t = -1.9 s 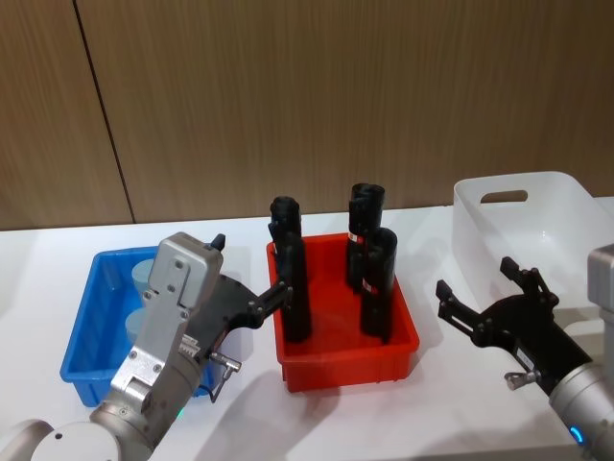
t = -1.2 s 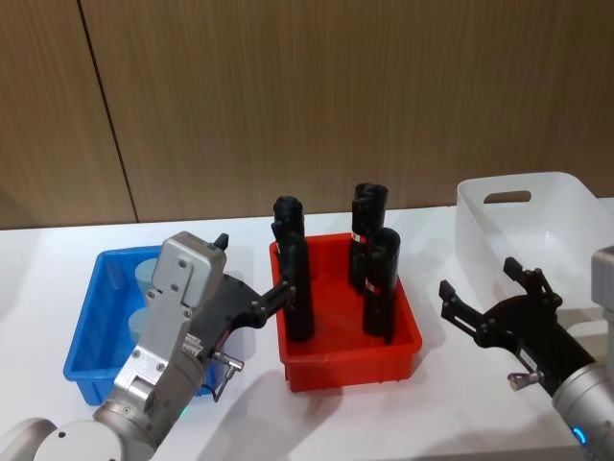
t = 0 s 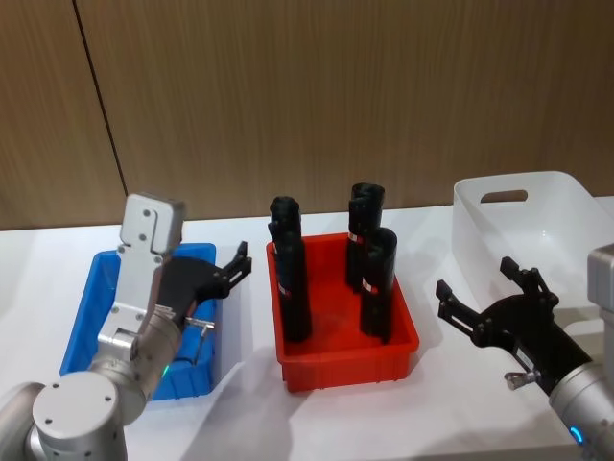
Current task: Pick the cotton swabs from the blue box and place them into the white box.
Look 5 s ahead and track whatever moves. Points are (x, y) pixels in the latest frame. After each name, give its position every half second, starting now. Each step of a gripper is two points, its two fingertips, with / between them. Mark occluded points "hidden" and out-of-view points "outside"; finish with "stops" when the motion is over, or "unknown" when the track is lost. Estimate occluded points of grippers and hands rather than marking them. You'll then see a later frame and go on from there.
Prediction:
robot's left gripper: (180, 238)/(241, 253) (147, 260)/(207, 265) (134, 287)/(191, 288) (131, 310)/(188, 308) (123, 321)/(180, 319) (119, 321)/(176, 320) (126, 293)/(183, 297) (123, 288)/(181, 292) (114, 305)/(172, 306) (124, 315)/(180, 315) (129, 323)/(185, 322)

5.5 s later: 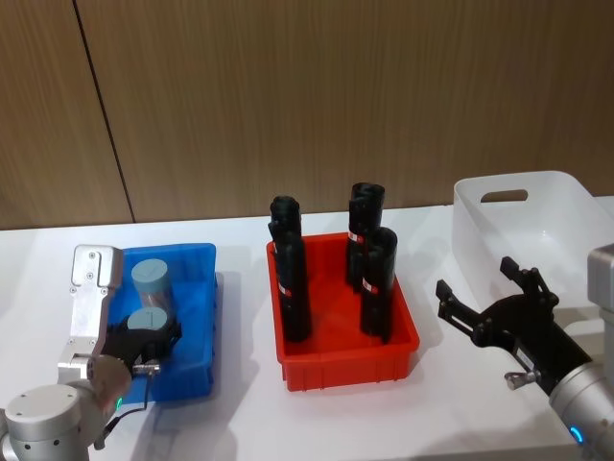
cotton swab jar with blue lid: (152, 339) (168, 303) (208, 262) (263, 216) (316, 188) (358, 189) (377, 190) (383, 191) stops
robot's left gripper: (129, 327)/(173, 327) (142, 295)/(180, 299) (180, 239)/(218, 248) (237, 183)/(274, 195) (299, 163)/(334, 175) (344, 164)/(377, 176) (365, 165)/(397, 178) (371, 166)/(402, 179) stops
robot's right gripper: (441, 284)/(503, 261) (441, 284)/(503, 261) (441, 284)/(503, 261) (441, 284)/(503, 261) (441, 284)/(503, 261) (441, 284)/(503, 261) (441, 284)/(503, 261) (435, 281)/(496, 257) (415, 266)/(472, 238) (398, 246)/(453, 218) (386, 231)/(439, 205)

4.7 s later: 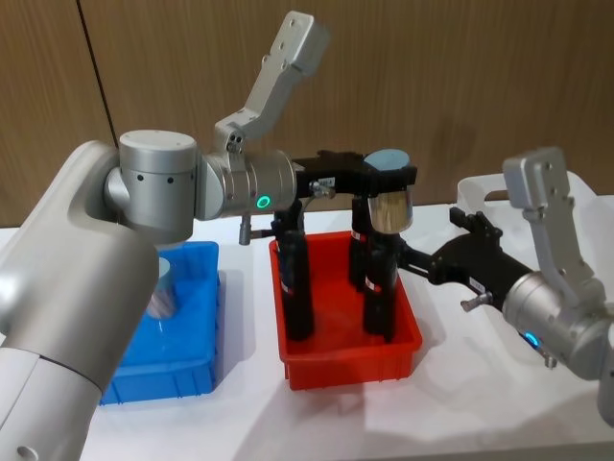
cotton swab jar with blue lid: (389, 191) (387, 191) (386, 191) (386, 191) (386, 188) (389, 185) (395, 188) (432, 195) (480, 196) (516, 219) (532, 276)
robot's right gripper: (394, 240)/(448, 213) (380, 226)/(434, 201) (367, 220)/(419, 196) (361, 215)/(404, 196) (362, 207)/(396, 193) (362, 203)/(395, 189) (370, 205)/(403, 192) (406, 212)/(439, 202) (458, 207)/(492, 200) (491, 209)/(525, 204) (496, 218)/(543, 212)

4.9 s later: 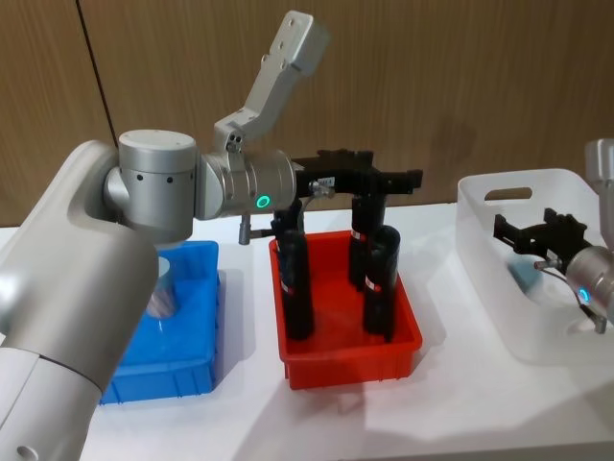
robot's left gripper: (365, 163)/(412, 182) (365, 163)/(412, 182) (365, 163)/(412, 182) (365, 163)/(412, 182) (350, 171)/(397, 192) (312, 191)/(361, 216) (279, 208)/(331, 236) (251, 225)/(307, 254) (226, 242)/(287, 271) (221, 245)/(284, 274) (221, 245)/(283, 273)
robot's right gripper: (496, 217)/(539, 211) (496, 219)/(550, 213) (498, 219)/(552, 212) (499, 219)/(552, 212) (497, 223)/(551, 215) (485, 238)/(541, 226) (469, 255)/(527, 239) (450, 274)/(511, 254) (441, 284)/(503, 261) stops

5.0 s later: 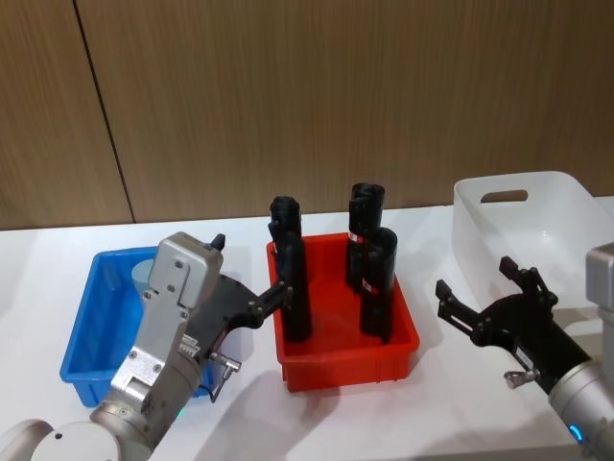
black garbage bag roll: (378, 283) (378, 283) (378, 283) (378, 283) (378, 283) (378, 283) (378, 283) (379, 283) (380, 283) (395, 252) (409, 221)
robot's right gripper: (441, 284)/(502, 261) (433, 280)/(491, 255) (420, 269)/(471, 244) (398, 261)/(442, 237) (377, 254)/(416, 229) (368, 249)/(406, 225) (362, 245)/(399, 222) (353, 250)/(389, 226) (352, 250)/(379, 232) (357, 237)/(375, 226) (377, 190)/(393, 181)

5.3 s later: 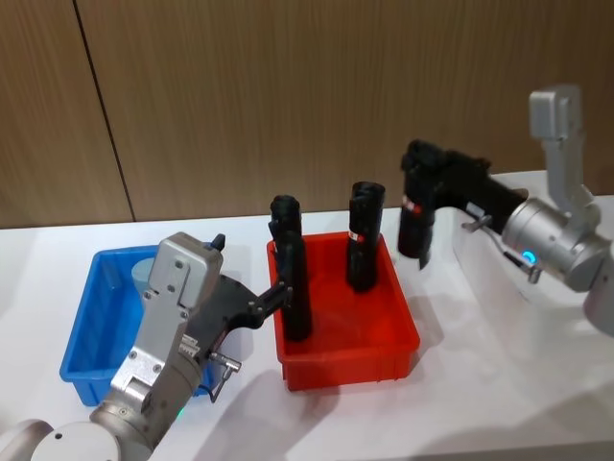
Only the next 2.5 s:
black garbage bag roll: (418, 202) (490, 175) (566, 180) (572, 256) (566, 296) (564, 300)
robot's right gripper: (404, 159)/(420, 151) (472, 126)/(492, 119) (554, 127)/(577, 121) (579, 141)/outside (578, 147)/outside (582, 145)/outside

